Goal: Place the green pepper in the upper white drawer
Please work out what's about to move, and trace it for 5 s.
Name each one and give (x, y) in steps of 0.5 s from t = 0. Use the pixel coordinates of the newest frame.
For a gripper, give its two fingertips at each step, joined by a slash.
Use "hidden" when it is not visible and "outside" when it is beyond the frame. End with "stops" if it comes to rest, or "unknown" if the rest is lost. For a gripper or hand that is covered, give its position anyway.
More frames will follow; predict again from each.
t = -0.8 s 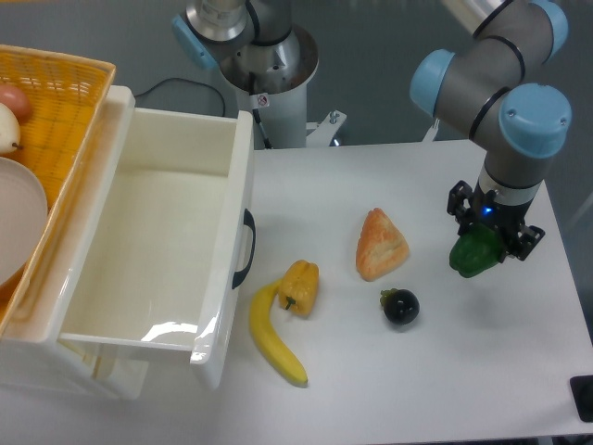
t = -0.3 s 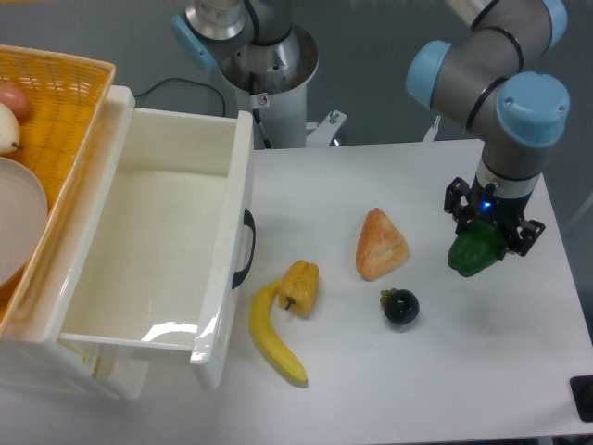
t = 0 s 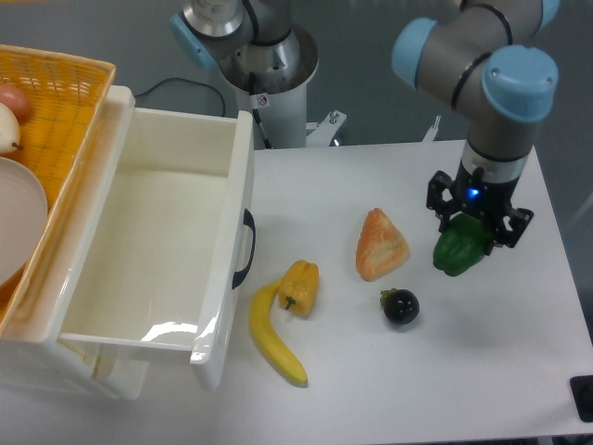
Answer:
green bell pepper: (461, 246) (422, 235) (342, 217) (260, 206) (202, 204) (165, 207) (159, 220) (161, 234) (179, 255) (194, 272) (193, 272)
gripper: (489, 246)/(462, 233) (445, 234)/(415, 222) (365, 214)/(334, 203) (288, 200)/(256, 188) (214, 207)/(185, 191) (191, 213)/(165, 196) (186, 226)/(161, 208) (183, 234)/(157, 214) (187, 241)/(147, 209) (189, 240)/(146, 206) (224, 241)/(172, 208)

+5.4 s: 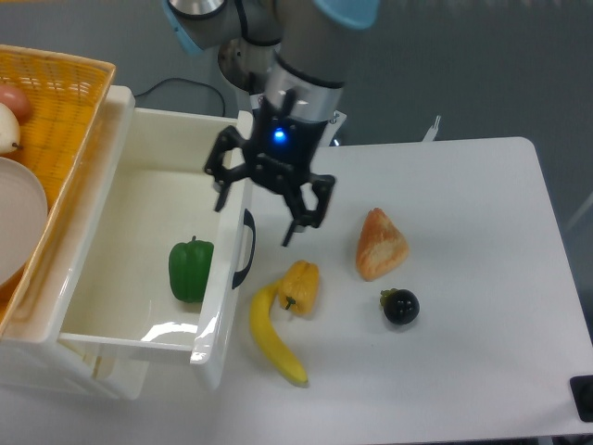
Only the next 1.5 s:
gripper: (287, 240)/(226, 210) (378, 235)/(314, 214) (461, 242)/(401, 227) (489, 253)/(434, 238)

